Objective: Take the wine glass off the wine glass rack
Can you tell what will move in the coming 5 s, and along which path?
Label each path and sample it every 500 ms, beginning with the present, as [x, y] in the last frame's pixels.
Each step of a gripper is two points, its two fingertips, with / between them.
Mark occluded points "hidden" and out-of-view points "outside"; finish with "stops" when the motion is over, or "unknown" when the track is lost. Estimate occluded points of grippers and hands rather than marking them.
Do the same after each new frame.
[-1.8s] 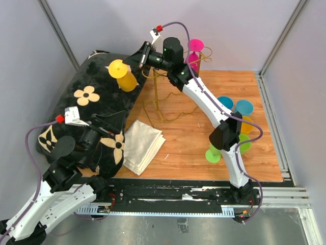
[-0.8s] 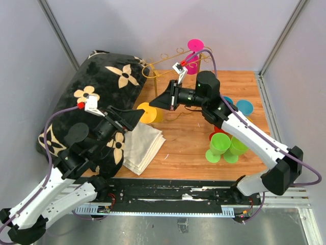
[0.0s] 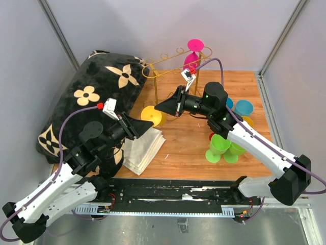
yellow wine glass: [153, 116] [147, 111] [152, 110] [155, 111] [156, 113] [153, 117] [160, 127] [171, 136] [174, 136] stops
robot's left gripper: [149, 122]/[152, 122] [151, 120]/[151, 120] [155, 123]/[155, 123] [157, 123]/[160, 125] [160, 123]/[161, 124] [158, 128]/[159, 128] [158, 150]/[158, 151] [164, 162]/[163, 162] [163, 161]/[163, 162] [163, 160]/[163, 161] [162, 159]/[162, 160]
robot's right gripper: [155, 107]/[155, 107] [155, 107]/[156, 106] [159, 116]/[159, 115] [160, 115]/[160, 114] [161, 119]/[161, 118] [171, 115]/[172, 107] [184, 101]/[190, 95] [182, 110]/[185, 105] [182, 116]/[183, 114] [179, 125]/[179, 123] [177, 128]/[177, 127]

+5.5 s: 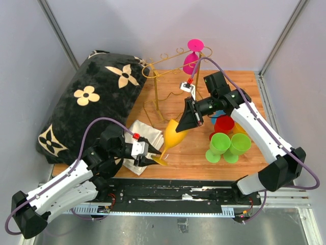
yellow wine glass: [172, 139] [180, 130] [188, 126] [191, 127] stops
robot's left gripper: [161, 154]/[160, 164] [159, 140]/[161, 163] [151, 128]/[161, 145] [148, 125]/[160, 139] [147, 124]/[159, 138] [146, 124]/[159, 137] [142, 122]/[157, 133] [137, 114]/[153, 117] [143, 120]/[157, 121] [142, 123]/[156, 124] [142, 123]/[156, 124]
robot's right gripper: [176, 130]/[176, 130] [179, 130]/[179, 130] [187, 128]/[187, 128] [187, 132]/[188, 132] [184, 127]/[185, 127] [186, 129]/[189, 126] [188, 119]/[194, 113] [205, 99]/[226, 92] [210, 77]/[230, 76] [200, 57]/[217, 59] [201, 42]/[212, 43]

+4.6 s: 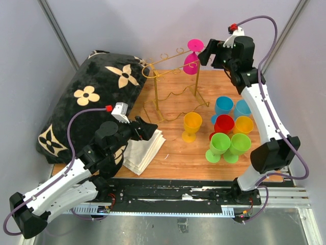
pink wine glass: [193, 57] [193, 57] [193, 57] [193, 57] [193, 58] [194, 51] [195, 45] [197, 40] [216, 38] [233, 56] [218, 77]
robot's right gripper: [199, 55]/[215, 57] [200, 41]/[210, 42] [195, 41]/[203, 41] [198, 42]/[206, 42] [197, 44]/[202, 44] [198, 41]/[199, 41] [198, 34]/[199, 34] [201, 27]/[201, 27] [217, 25]/[217, 26] [235, 44]/[236, 44] [221, 70]/[222, 70]

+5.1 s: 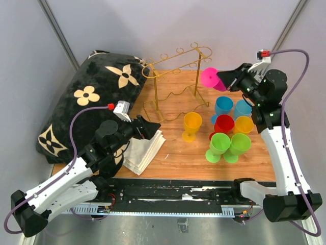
pink wine glass: [215, 80] [182, 103] [170, 110] [167, 116] [168, 124] [168, 132] [172, 139] [179, 145] [185, 151] [192, 141] [193, 142]
robot's left gripper: [146, 121]/[159, 123] [152, 118]/[162, 121] [161, 119]/[164, 122] [165, 122]/[165, 122] [163, 139]/[163, 139] [159, 158]/[159, 159] [158, 159]/[158, 160] [158, 152]/[158, 163] [157, 142]/[158, 165] [147, 124]/[158, 142] [136, 115]/[151, 125]
robot's right gripper: [217, 73]/[218, 73] [181, 101]/[181, 101] [172, 107]/[173, 106] [171, 110]/[171, 109] [176, 106]/[183, 97] [169, 116]/[172, 110] [174, 126]/[173, 122] [174, 129]/[174, 129] [178, 147]/[179, 146] [188, 147]/[188, 146] [187, 142]/[188, 141]

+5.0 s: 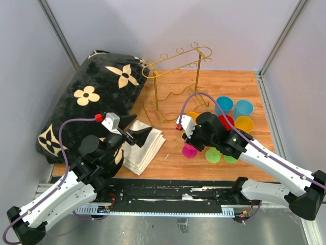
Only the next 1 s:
robot's left gripper: [137, 115]/[152, 126] [128, 99]/[147, 101] [105, 90]/[124, 86]
robot's right gripper: [187, 142]/[188, 141] [186, 135]/[198, 117] [222, 92]/[245, 87]

